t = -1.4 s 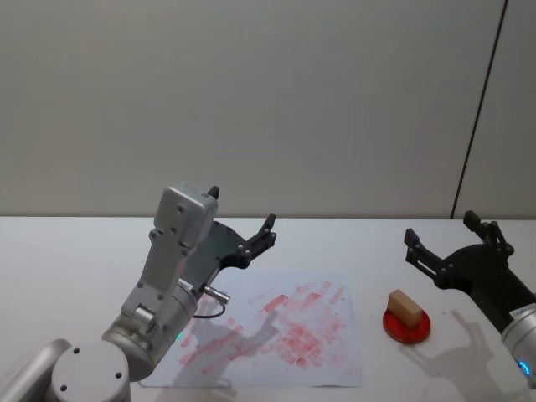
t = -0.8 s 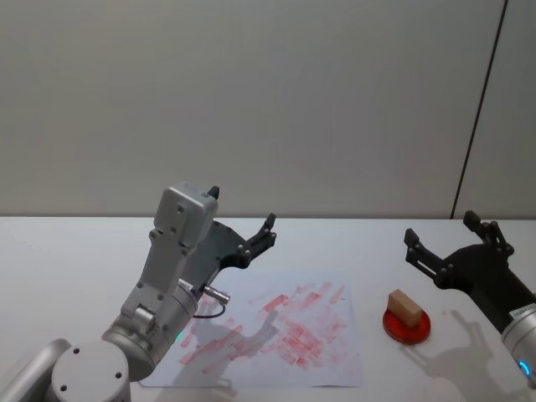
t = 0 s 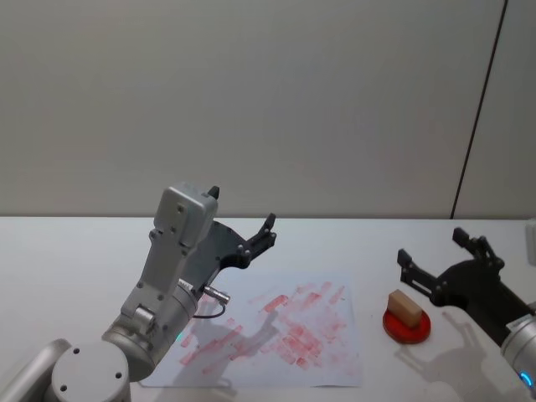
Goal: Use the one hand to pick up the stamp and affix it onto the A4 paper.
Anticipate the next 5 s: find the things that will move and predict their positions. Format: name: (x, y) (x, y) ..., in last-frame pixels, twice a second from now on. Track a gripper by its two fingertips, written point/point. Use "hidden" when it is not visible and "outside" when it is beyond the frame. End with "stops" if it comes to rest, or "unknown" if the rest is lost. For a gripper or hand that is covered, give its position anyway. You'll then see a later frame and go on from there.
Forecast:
wooden stamp: (405, 308) (405, 308) (405, 308) (405, 308) (406, 307) (394, 288) (372, 282) (351, 302) (343, 321) (342, 330) (343, 333)
robot's right gripper: (398, 265)/(447, 244) (393, 296)/(439, 273) (385, 315)/(428, 291) (384, 323)/(418, 303) (399, 318)/(414, 309) (395, 301)/(404, 296) (367, 289)/(377, 283) (345, 314)/(353, 307) (339, 334)/(348, 327) (339, 344)/(348, 336) (341, 347)/(349, 340)

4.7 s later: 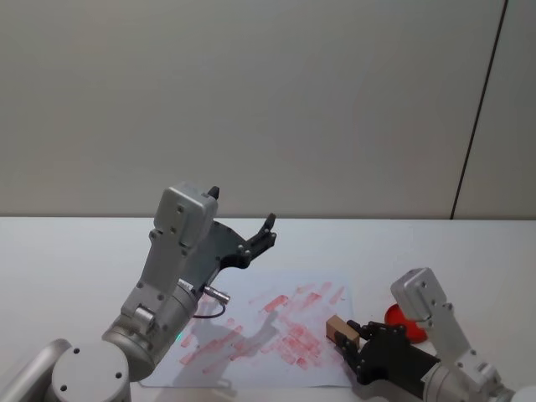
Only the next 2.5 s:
wooden stamp: (343, 332) (345, 325) (357, 297) (378, 280) (393, 296) (409, 312)
robot's right gripper: (340, 346)/(348, 338) (342, 346)/(351, 339) (352, 299)/(361, 293) (377, 287)/(387, 281) (396, 309)/(406, 303) (403, 325)/(416, 316)

